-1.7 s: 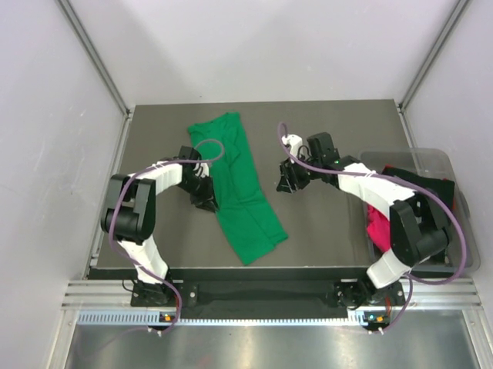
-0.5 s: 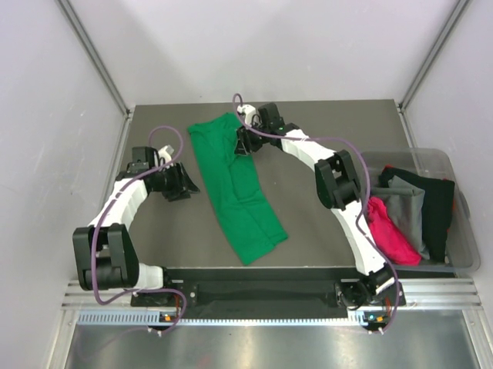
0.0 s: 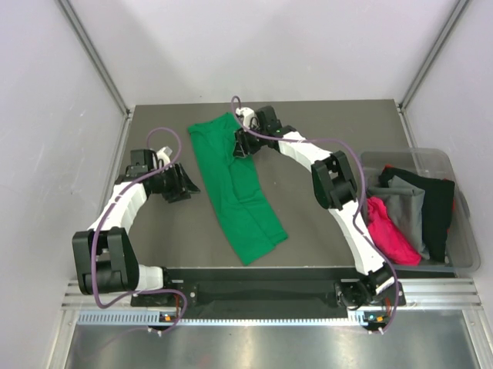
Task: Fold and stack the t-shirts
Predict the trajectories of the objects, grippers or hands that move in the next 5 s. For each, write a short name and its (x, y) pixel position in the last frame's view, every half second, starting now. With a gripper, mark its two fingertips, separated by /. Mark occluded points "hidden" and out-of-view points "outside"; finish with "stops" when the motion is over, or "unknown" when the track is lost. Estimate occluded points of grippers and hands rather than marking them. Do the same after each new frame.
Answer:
green t-shirt: (236, 188) (236, 188) (236, 188) (236, 188) (236, 188) (236, 188) (236, 188) (235, 187) (233, 182) (230, 168) (227, 160)
robot's left gripper: (191, 196)/(200, 191) (190, 196)/(199, 190) (190, 195)/(199, 190) (189, 195)/(199, 189) (211, 209)/(221, 205) (216, 254)/(225, 248) (230, 251)/(238, 246) (240, 252)/(242, 251) (234, 225)/(234, 225) (224, 194)/(224, 194) (216, 194)/(216, 194)
robot's right gripper: (233, 155)/(239, 151) (235, 153)/(236, 153) (241, 161)/(241, 161) (250, 165)/(255, 162) (287, 208)/(290, 202) (291, 231)/(293, 225) (283, 238)/(286, 233) (280, 241)/(282, 237) (280, 230)/(280, 230) (265, 192)/(265, 192) (254, 174)/(254, 174)

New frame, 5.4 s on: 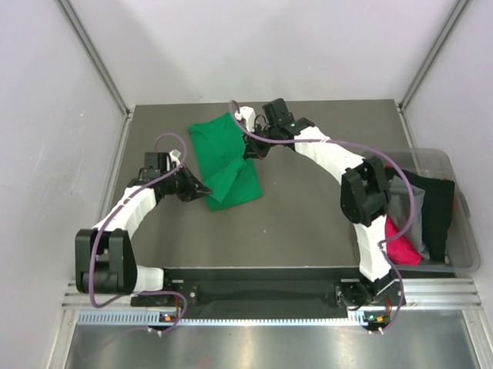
green t-shirt: (226, 161) (225, 159) (225, 159) (225, 158) (225, 158) (225, 158) (225, 158) (225, 158) (225, 158) (233, 158) (242, 158)
robot's left gripper: (212, 192)/(212, 192) (208, 178)/(208, 178) (205, 172)/(211, 166) (202, 188)/(210, 180) (204, 210)/(213, 200) (206, 210)/(214, 200) (209, 204)/(215, 197) (211, 202)/(214, 199) (212, 200)/(213, 200) (214, 183)/(214, 183) (223, 180)/(223, 180)
robot's right gripper: (244, 157)/(244, 157) (241, 150)/(241, 150) (240, 147)/(244, 143) (254, 169)/(258, 164) (255, 180)/(260, 178) (256, 187)/(261, 185) (256, 188)/(260, 186) (255, 189)/(259, 188) (256, 192)/(257, 192) (264, 191)/(264, 191) (273, 181)/(273, 181)

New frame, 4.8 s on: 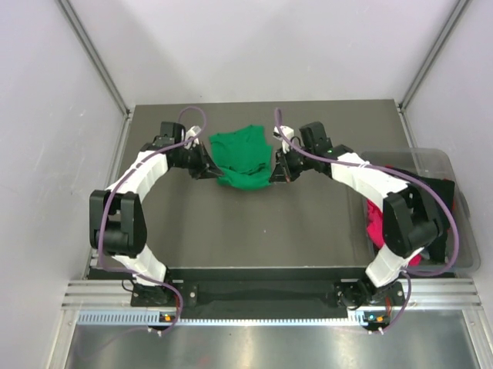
green t-shirt: (242, 157) (243, 160) (243, 156) (245, 157) (250, 164) (251, 160) (252, 157) stops
robot's left gripper: (223, 175)/(223, 175) (224, 190)/(224, 190) (224, 167)/(224, 167) (223, 178)/(223, 178) (225, 179)/(225, 179) (228, 141)/(228, 141) (230, 146)/(230, 146) (227, 145)/(227, 145) (217, 145)/(224, 137) (212, 172)/(220, 157) (217, 169)/(224, 152)
robot's right gripper: (270, 180)/(270, 180) (277, 177)/(277, 177) (267, 147)/(267, 147) (280, 160)/(280, 160) (279, 164)/(279, 164) (278, 139)/(278, 139) (275, 134)/(275, 134) (273, 130)/(273, 130) (273, 133)/(278, 131) (239, 146)/(242, 144) (228, 163)/(229, 162)

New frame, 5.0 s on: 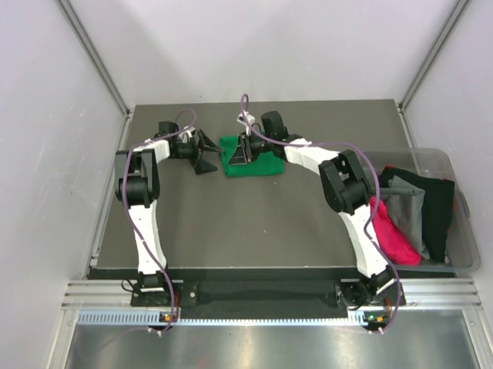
green t-shirt: (251, 155) (252, 155) (252, 157) (229, 149) (200, 142) (164, 136) (160, 133) (156, 130) (157, 129) (157, 133) (157, 135)
robot's left gripper: (218, 168)/(224, 152) (227, 166)/(234, 150) (234, 164)/(236, 160) (230, 161)/(230, 161) (182, 151)/(182, 151) (141, 141)/(141, 141) (138, 137)/(138, 137) (135, 137)/(135, 137) (131, 136)/(138, 137) (129, 132)/(151, 132) (160, 127)/(183, 130)
robot's right gripper: (228, 164)/(230, 163) (226, 169)/(228, 168) (225, 173)/(227, 172) (257, 131)/(258, 129) (277, 152)/(279, 150) (280, 153)/(282, 151) (284, 152)/(286, 149) (285, 152)/(287, 149) (287, 152)/(289, 150) (293, 149)/(298, 144) (303, 146)/(309, 141)

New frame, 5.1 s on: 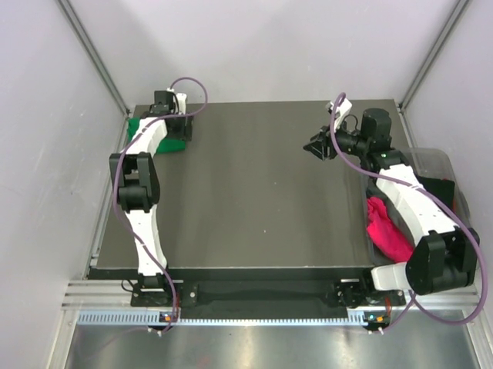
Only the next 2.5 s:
robot's left gripper: (173, 138)/(190, 139) (193, 144)/(203, 145) (190, 148)/(201, 148) (181, 150)/(192, 150) (176, 152)/(192, 152) (197, 141)/(218, 145)
robot's right gripper: (305, 145)/(311, 140) (311, 152)/(318, 146) (311, 151)/(318, 146) (312, 152)/(319, 147) (312, 153)/(319, 147) (312, 154)/(331, 142)

